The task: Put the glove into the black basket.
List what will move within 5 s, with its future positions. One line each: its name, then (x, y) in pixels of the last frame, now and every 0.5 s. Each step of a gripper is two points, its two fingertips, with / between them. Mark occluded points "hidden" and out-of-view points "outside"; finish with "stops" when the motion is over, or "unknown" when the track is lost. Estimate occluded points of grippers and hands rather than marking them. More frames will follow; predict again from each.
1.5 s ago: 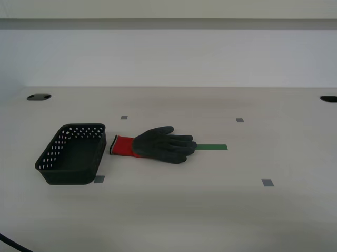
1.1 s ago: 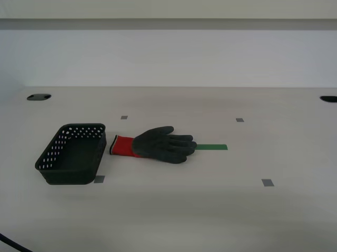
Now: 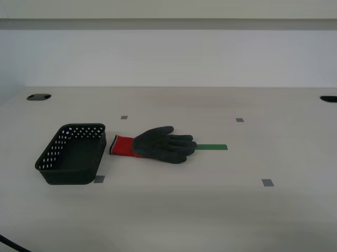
dark work glove with red cuff: (155, 145) (155, 145) (155, 145) (155, 145) (155, 145) (155, 145) (155, 145) (154, 147) (155, 138) (158, 116) (146, 97)
robot's left gripper: outside outside (135, 36)/(135, 36) (155, 89)/(155, 89) (177, 125)/(177, 125) (163, 128)/(170, 134) (157, 128)/(168, 136) (157, 142)/(168, 149) (157, 150)/(163, 154) (165, 128)/(165, 128) (144, 58)/(145, 59)

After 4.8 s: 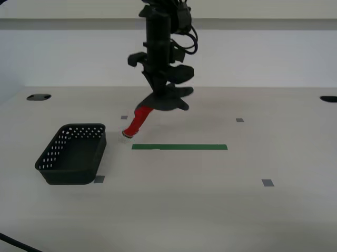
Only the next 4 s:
dark work glove with red cuff: (159, 103) (129, 88) (98, 73) (74, 84) (65, 125) (67, 140) (64, 145) stops
robot's left gripper: (159, 95)/(160, 95) (124, 43)/(124, 43) (106, 42)/(106, 42) (56, 88)/(56, 88) (67, 128)/(67, 128) (65, 132)/(70, 133) (55, 124)/(67, 126) (67, 109)/(68, 109) unknown

